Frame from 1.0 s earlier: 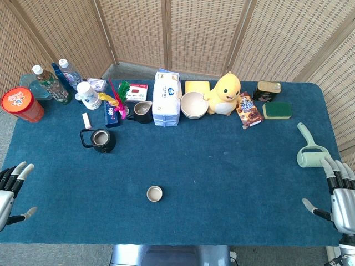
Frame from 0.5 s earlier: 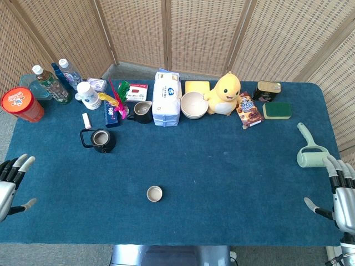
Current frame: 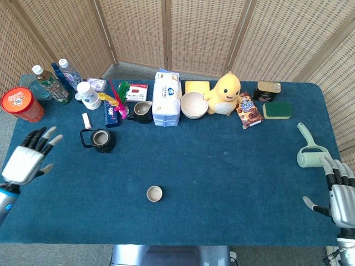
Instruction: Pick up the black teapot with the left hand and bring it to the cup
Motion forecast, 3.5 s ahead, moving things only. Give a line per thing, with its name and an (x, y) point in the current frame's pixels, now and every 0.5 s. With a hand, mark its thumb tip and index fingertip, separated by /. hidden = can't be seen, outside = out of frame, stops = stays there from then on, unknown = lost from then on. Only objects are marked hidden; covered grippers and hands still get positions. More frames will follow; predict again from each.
black teapot: (100, 141) (100, 141) (100, 141) (105, 139) (97, 145) (104, 155) (118, 169) (123, 179)
left robot hand: (53, 165)/(62, 136) (79, 149)/(91, 121) (89, 142)/(100, 117) (97, 141)/(107, 120) (97, 138)/(103, 126) (106, 144)/(113, 134) (121, 160)/(129, 152) (127, 172)/(135, 163)

